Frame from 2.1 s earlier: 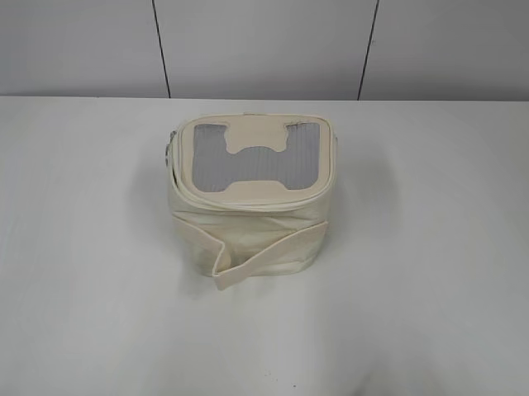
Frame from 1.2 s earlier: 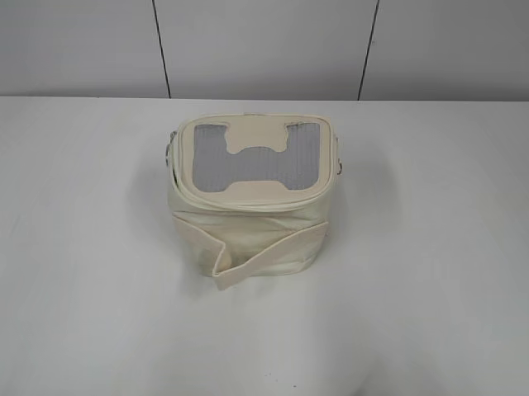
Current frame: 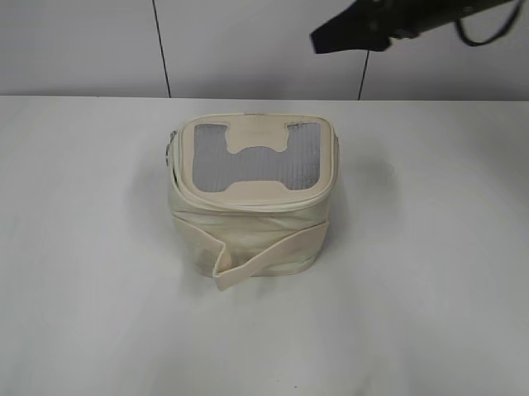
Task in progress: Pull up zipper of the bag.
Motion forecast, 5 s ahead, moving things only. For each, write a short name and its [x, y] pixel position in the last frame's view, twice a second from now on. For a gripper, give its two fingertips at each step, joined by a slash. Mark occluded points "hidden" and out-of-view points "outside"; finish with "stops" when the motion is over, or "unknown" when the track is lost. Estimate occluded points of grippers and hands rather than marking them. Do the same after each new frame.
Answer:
metal ring zipper pull: [169, 148] [169, 148] [167, 147] [165, 148] [164, 148] [165, 147] [167, 145] [167, 145] [157, 153] [153, 170] [151, 192]
robot's left gripper: outside outside outside [62, 86]/[86, 92] [129, 138]/[138, 154] [154, 135]/[162, 157] [164, 136]/[171, 157] [171, 147]/[172, 152] [151, 168]/[151, 168] [135, 205]/[135, 205] [158, 223]/[158, 223]
robot's right gripper: [306, 43]/[318, 35] [217, 108]/[226, 102] [216, 123]/[216, 122] [215, 123]/[215, 122] [215, 123]/[215, 122] [215, 123]/[216, 123] [215, 123]/[216, 123] [215, 123]/[216, 123] [215, 124]/[215, 123] [208, 125]/[209, 125] [203, 128]/[204, 128]

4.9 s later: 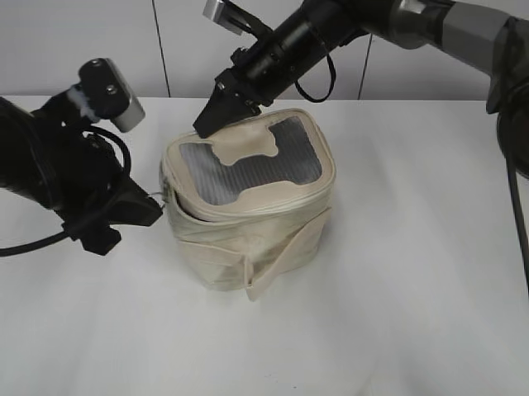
cream fabric bag with mesh lid: [249, 198] [241, 200] [241, 199] [241, 199] [240, 200] [235, 202] stops
metal ring zipper pull: [155, 198] [131, 161] [135, 155] [136, 156] [136, 158] [127, 163] [127, 136] [144, 146] [172, 165] [217, 195] [242, 221]
robot's left gripper: [157, 221]/[157, 221] [109, 175]/[109, 175] [119, 166]/[119, 166] [121, 167]/[121, 167] [123, 170]/[123, 170] [108, 182]/[108, 182] [111, 126]/[111, 126] [139, 122]/[139, 122] [140, 185]/[140, 185] [144, 233]/[144, 233] [249, 231]/[249, 232]
robot's right gripper: [203, 128]/[204, 128] [218, 122]/[220, 122] [214, 110]/[227, 109] [185, 113]/[200, 111] [195, 126]/[198, 126] [187, 130]/[190, 130] [190, 125]/[194, 126] [193, 124]/[197, 124] stops

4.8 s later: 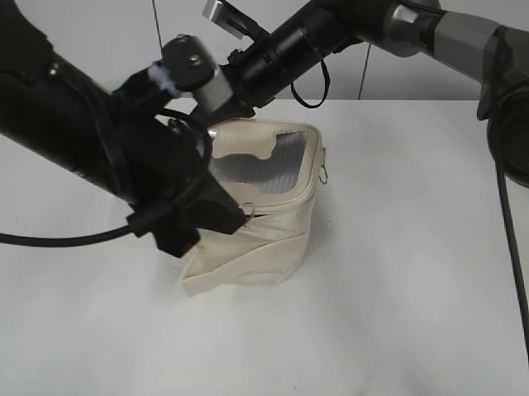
metal ring zipper pull: [244, 214] [240, 233] [238, 237] [233, 238] [231, 239] [233, 239] [234, 240] stops
metal ring zipper pull: [323, 168] [321, 168] [321, 169] [322, 170] [322, 170] [322, 169] hidden hidden hidden hidden [318, 181]
robot's left gripper: [238, 226]/[238, 226] [190, 201]/[198, 214] [188, 74]/[199, 81] [285, 81]/[295, 92] [290, 113]/[300, 126] [289, 114]/[301, 125] [286, 124]/[296, 136] [287, 135]/[293, 144] [289, 141]/[290, 142] stops
robot's right gripper: [195, 126]/[199, 126] [227, 103]/[240, 107] [331, 97]/[341, 101] [348, 170]/[371, 174] [348, 170]/[371, 173] [348, 169]/[371, 172] [348, 169]/[371, 172] [348, 169]/[370, 171] [334, 202]/[355, 199] [311, 203]/[333, 193] [308, 188]/[326, 181]

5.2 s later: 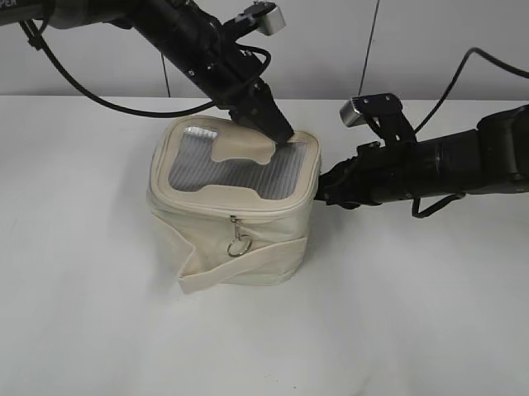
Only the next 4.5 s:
cream fabric bag with mesh lid: [235, 200] [244, 198] [254, 194] [263, 191] stops
metal ring zipper pull: [239, 239] [256, 231] [276, 220] [295, 210] [283, 213] [270, 216] stops
metal ring zipper pull: [318, 181] [332, 180] [319, 194] [306, 209] [296, 213] [285, 217] [282, 216] stops
robot's left gripper: [289, 141]/[290, 142] [291, 131]/[292, 131] [296, 125]/[298, 126] [298, 116]/[300, 116] [294, 114]/[304, 114] [271, 32]/[287, 34] [26, 61]/[47, 70] outside stops
robot's right gripper: [310, 190]/[315, 188] [331, 195]/[331, 195] [351, 218]/[351, 218] [302, 233]/[303, 232] [241, 248]/[256, 243] [370, 252]/[401, 246] outside outside stops

